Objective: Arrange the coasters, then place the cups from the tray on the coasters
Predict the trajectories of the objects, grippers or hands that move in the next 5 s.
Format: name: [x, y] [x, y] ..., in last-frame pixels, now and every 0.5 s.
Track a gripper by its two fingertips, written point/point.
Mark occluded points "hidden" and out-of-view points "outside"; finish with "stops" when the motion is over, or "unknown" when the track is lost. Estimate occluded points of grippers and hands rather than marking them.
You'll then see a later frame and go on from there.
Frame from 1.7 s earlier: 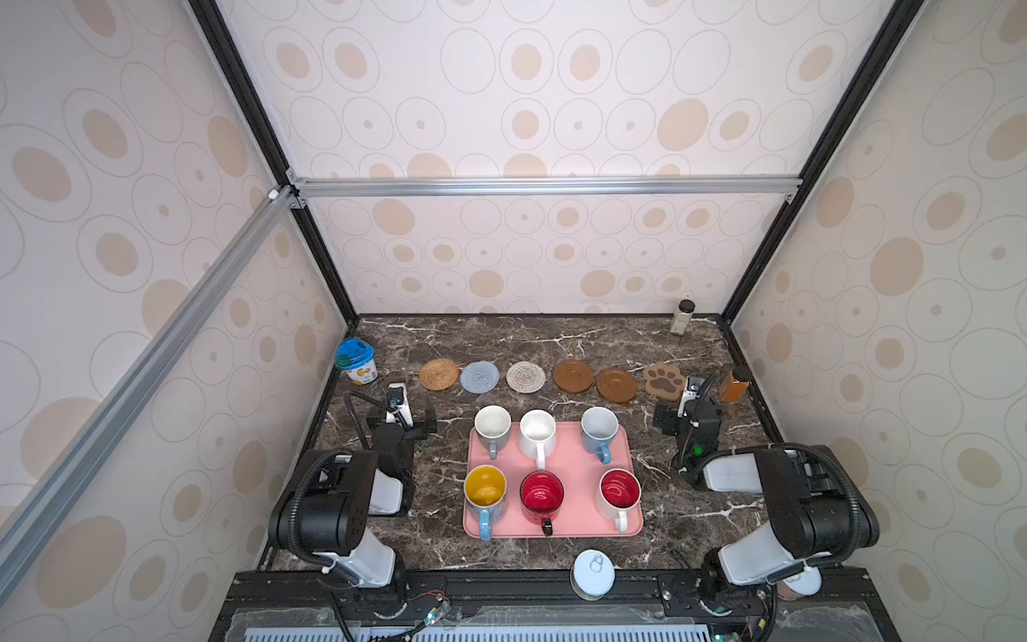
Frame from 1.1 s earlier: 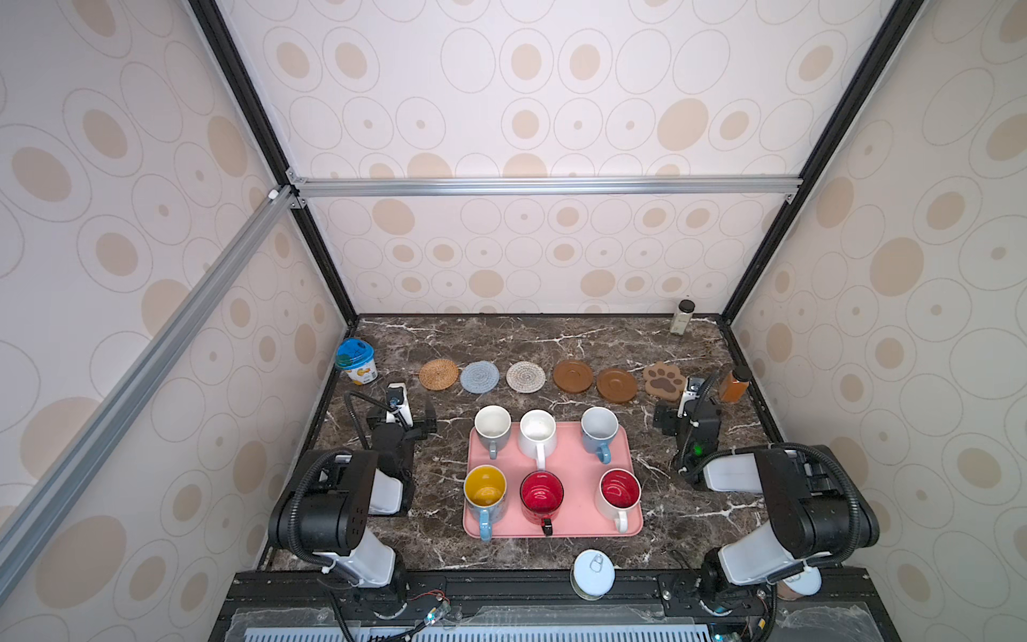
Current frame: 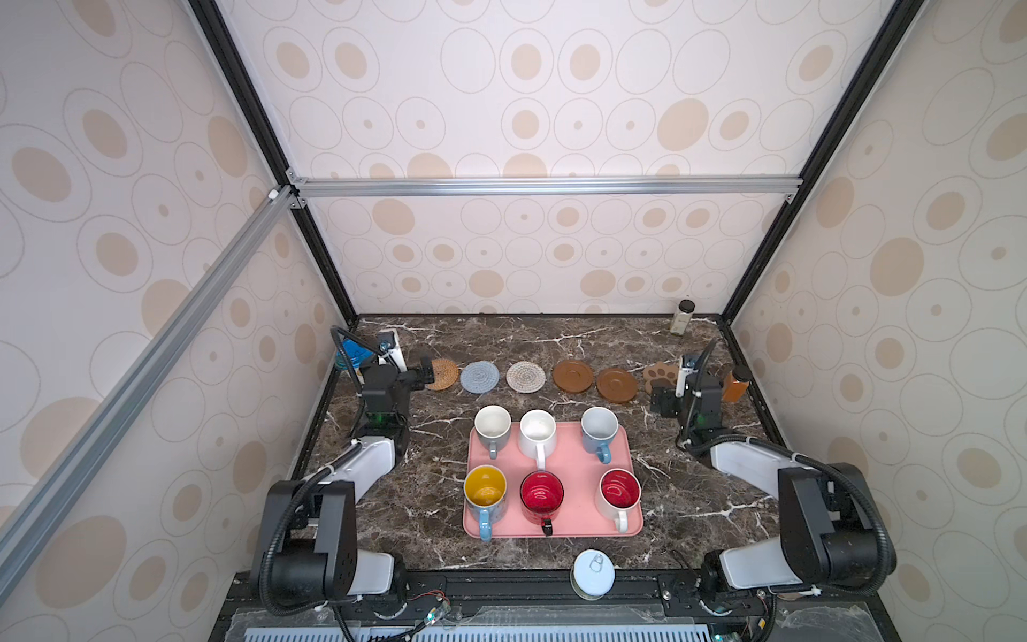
light blue round coaster: [480, 377] [480, 377] [480, 377] [480, 377] [480, 377] hidden hidden [491, 343] stops
robot's left gripper: [382, 352]/[425, 349] [425, 340]/[462, 337] [469, 367]/[502, 367] [488, 370]/[519, 368] [490, 368]/[520, 364] [496, 347]/[526, 343] [498, 344]/[527, 339] [498, 341]/[527, 336] [500, 318]/[530, 313] [514, 348]/[544, 346] [532, 362]/[562, 363]
robot's right gripper: [660, 384]/[700, 386] [655, 374]/[696, 378] [644, 388]/[684, 394] [635, 398]/[673, 402] [634, 396]/[672, 399] [635, 397]/[674, 400] [635, 399]/[673, 402] [635, 399]/[673, 401] [632, 387]/[669, 389] [625, 391]/[661, 392] [625, 401]/[661, 403]

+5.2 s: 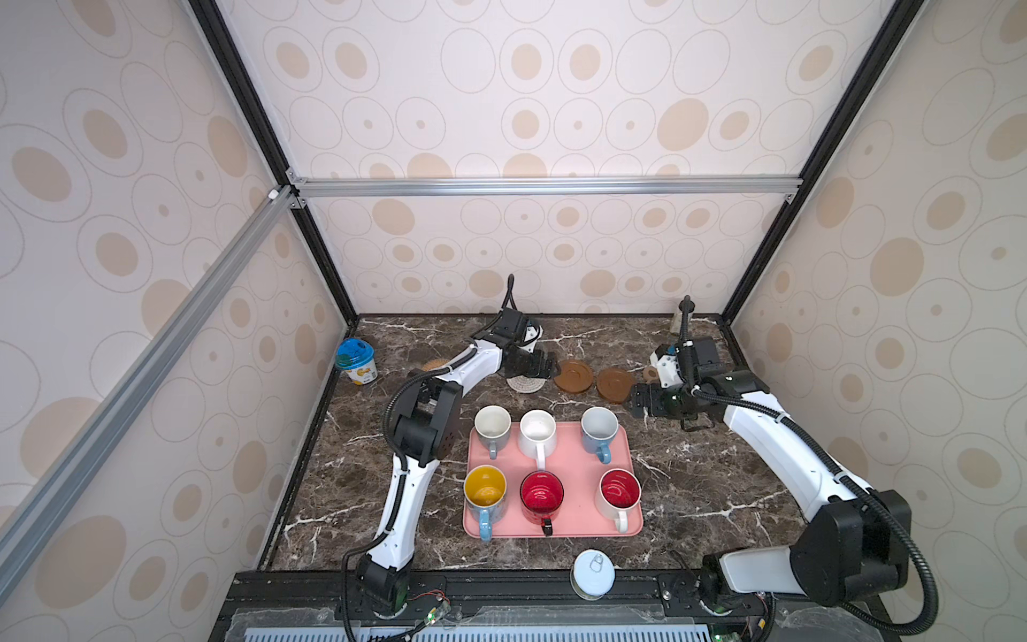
off-white woven coaster: [526, 377] [531, 365] [536, 353] stops
brown wooden round coaster: [573, 376] [573, 376] [573, 376] [573, 376] [573, 376] [573, 376] [573, 376] [573, 376] [576, 372] [590, 358] [598, 352]
robot's left gripper: [531, 370]/[561, 371] [531, 371]/[561, 372] [540, 348]/[568, 347] [543, 345]/[570, 341] [543, 343]/[571, 339] [545, 325]/[573, 322] [476, 338]/[507, 331] [458, 375]/[489, 365] [457, 384]/[487, 372] [453, 390]/[484, 378] [452, 395]/[482, 381]
robot's right gripper: [625, 404]/[661, 406] [627, 406]/[663, 408] [629, 405]/[667, 408] [630, 405]/[668, 407] [632, 404]/[671, 407] [625, 376]/[662, 379] [576, 355]/[605, 358] [543, 363]/[569, 366] [548, 363]/[575, 367] [568, 342]/[595, 350] [570, 335]/[596, 345]

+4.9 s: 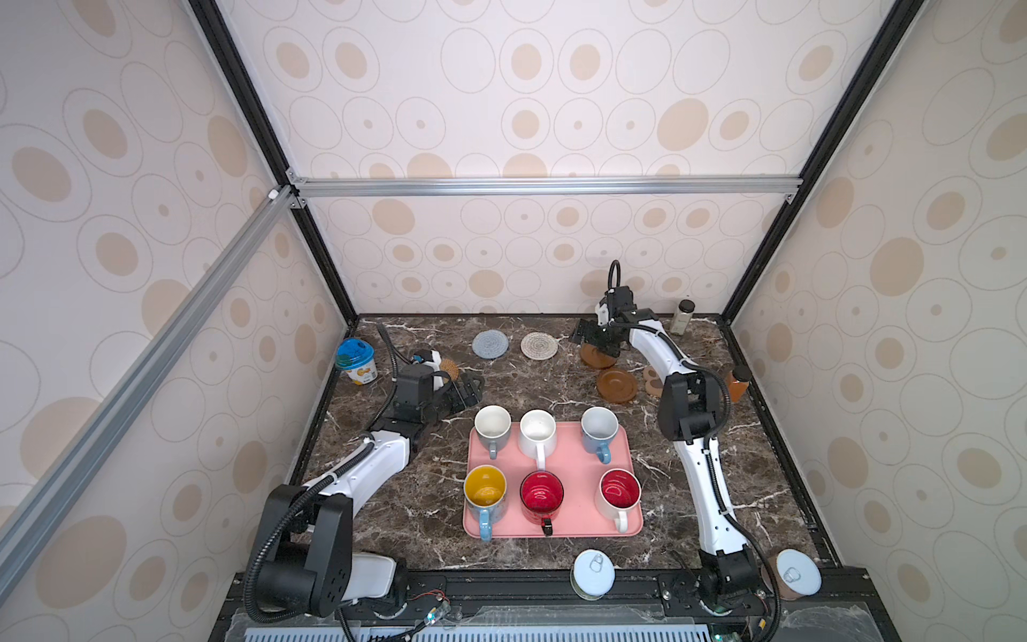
tan woven coaster: [438, 374] [438, 374] [438, 374] [438, 374] [438, 374] [438, 374] [438, 374] [438, 374] [439, 374] [450, 380] [480, 386]
robot's left gripper: [452, 393]/[483, 380] [451, 399]/[481, 384] [451, 399]/[481, 385] [451, 398]/[481, 384] [451, 398]/[481, 384] [450, 394]/[480, 380] [442, 372]/[474, 359] [441, 361]/[473, 350] [438, 365]/[468, 354] [447, 372]/[477, 362] [483, 378]/[511, 368]
robot's right gripper: [571, 335]/[597, 345] [567, 331]/[592, 341] [567, 328]/[590, 341] [564, 327]/[586, 340] [564, 326]/[585, 340] [566, 328]/[589, 341] [583, 302]/[610, 310] [606, 363]/[637, 366] [616, 380]/[649, 383] stops

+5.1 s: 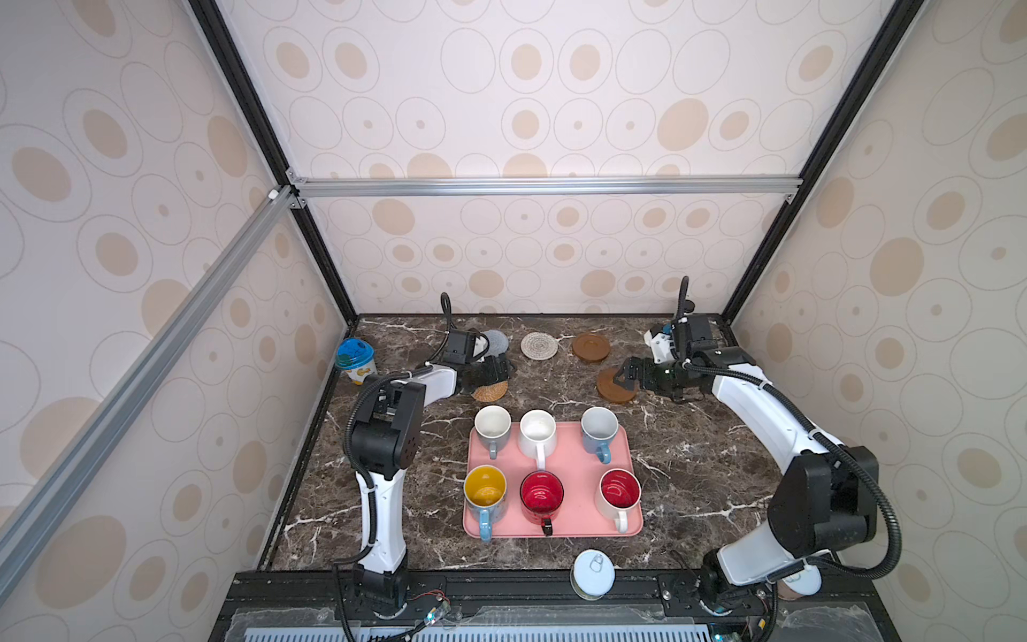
robot's left gripper: [488, 379]/[517, 369] [491, 377]/[519, 366] [492, 375]/[520, 364] [489, 375]/[518, 364] [489, 374]/[517, 364] [488, 374]/[516, 363] [484, 373]/[512, 362] [489, 372]/[517, 361] [490, 371]/[518, 361] [490, 365]/[518, 354] [471, 364]/[501, 352]
robot's right gripper: [616, 378]/[648, 384] [615, 380]/[648, 386] [616, 380]/[648, 387] [616, 380]/[649, 387] [616, 381]/[649, 388] [616, 381]/[649, 388] [616, 381]/[649, 388] [616, 381]/[649, 388] [617, 381]/[649, 388] [616, 371]/[647, 380] [597, 369]/[624, 380]

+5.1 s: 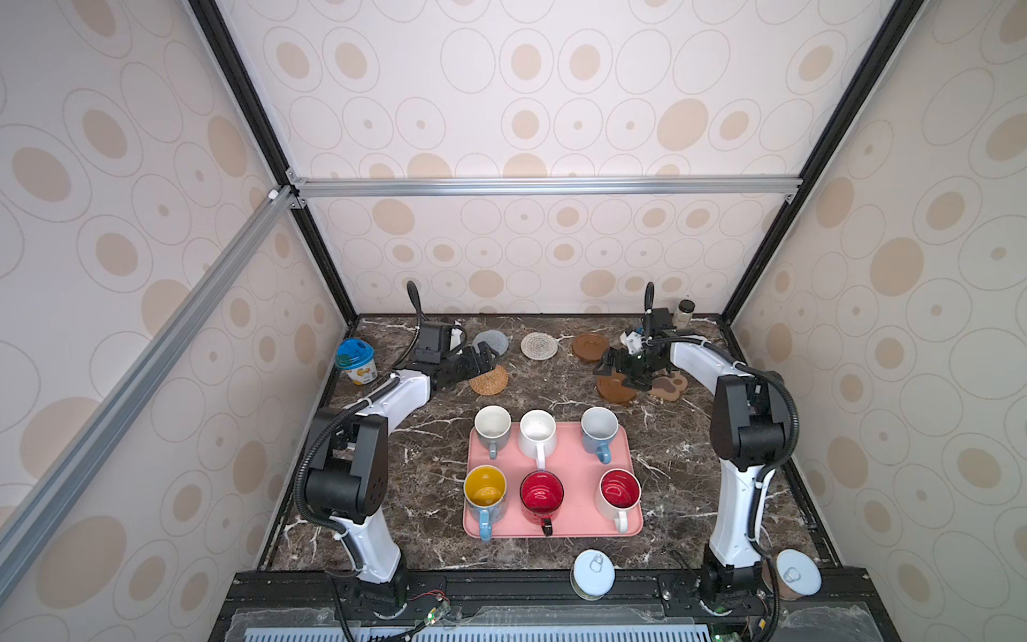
brown wooden round coaster: [616, 385] [616, 387] [592, 385] [564, 381] [547, 378] stops
robot's left gripper: [469, 368]/[499, 356] [466, 373]/[496, 360] [463, 377]/[493, 364] [458, 381]/[488, 367] stops
robot's right gripper: [596, 369]/[623, 381] [589, 373]/[613, 384] [563, 369]/[585, 381] [536, 366]/[557, 378] [518, 365]/[539, 377] [511, 369]/[532, 380] [515, 374]/[538, 382] [518, 374]/[542, 382] [521, 375]/[545, 383] [521, 369]/[546, 380] [523, 366]/[547, 377]

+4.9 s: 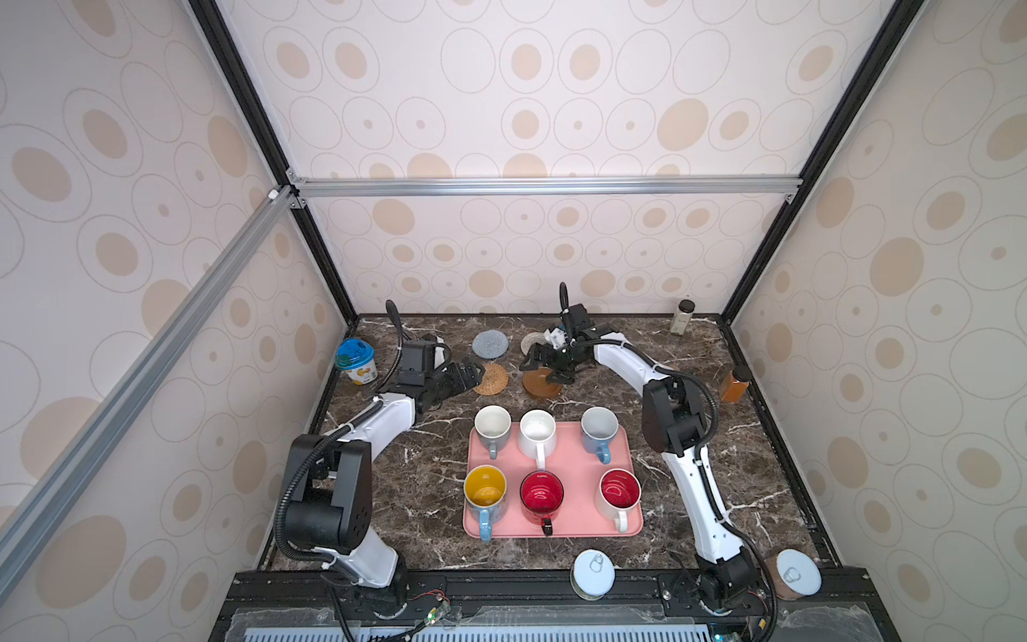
robot's right gripper: [523, 366]/[547, 377] [526, 365]/[550, 376] [542, 350]/[566, 361] [549, 372]/[574, 384] [539, 372]/[562, 386] [538, 370]/[560, 384] [562, 358]/[588, 371] [639, 360]/[674, 365] [652, 382]/[687, 388] [648, 381]/[682, 391] [647, 381]/[681, 394]

